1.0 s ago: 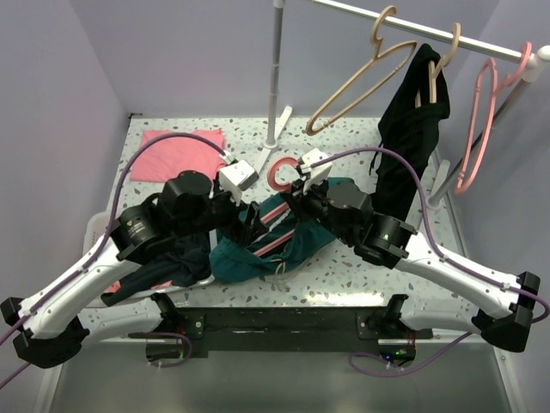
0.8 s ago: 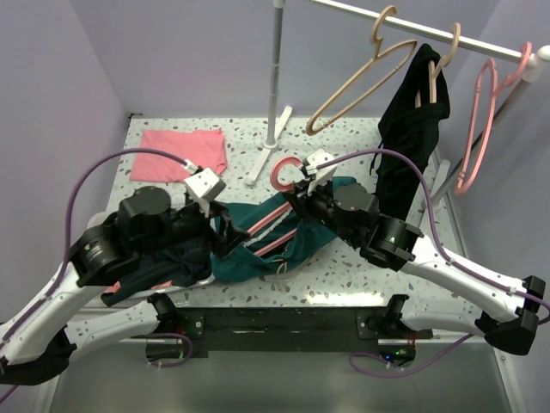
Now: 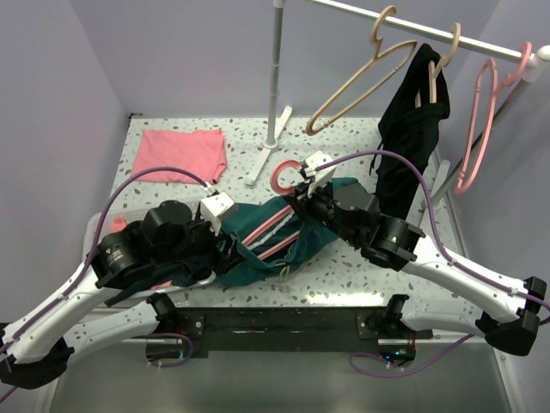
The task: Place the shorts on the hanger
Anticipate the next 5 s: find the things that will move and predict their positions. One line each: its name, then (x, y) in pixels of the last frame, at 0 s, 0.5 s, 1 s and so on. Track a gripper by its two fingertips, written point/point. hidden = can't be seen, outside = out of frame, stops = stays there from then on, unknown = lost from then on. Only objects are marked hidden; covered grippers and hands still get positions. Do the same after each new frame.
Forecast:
teal shorts: (281, 234) (281, 233) (278, 228) (274, 209) (273, 180) (278, 151) (287, 134) (295, 117) (301, 106) stops
pink hanger: (281, 216) (281, 214) (277, 205) (268, 181) (275, 142) (294, 100) (299, 80) (304, 59) (307, 45) stops
robot's left gripper: (229, 238)/(246, 258) (236, 241)/(251, 261) (244, 240)/(245, 243) (233, 225)/(235, 227) (237, 189)/(240, 190) (262, 138)/(264, 139) (271, 95)/(273, 97) (280, 87)/(283, 89) (273, 84)/(276, 85) (250, 69)/(282, 87) (223, 136)/(255, 150)
robot's right gripper: (286, 194)/(290, 191) (286, 192)/(290, 190) (280, 194)/(297, 182) (312, 179)/(342, 171) (321, 203)/(350, 197) (324, 212)/(352, 206) (324, 218)/(351, 210) (320, 220)/(347, 212) (318, 221)/(346, 213) (314, 222)/(342, 213) (306, 225)/(336, 215)

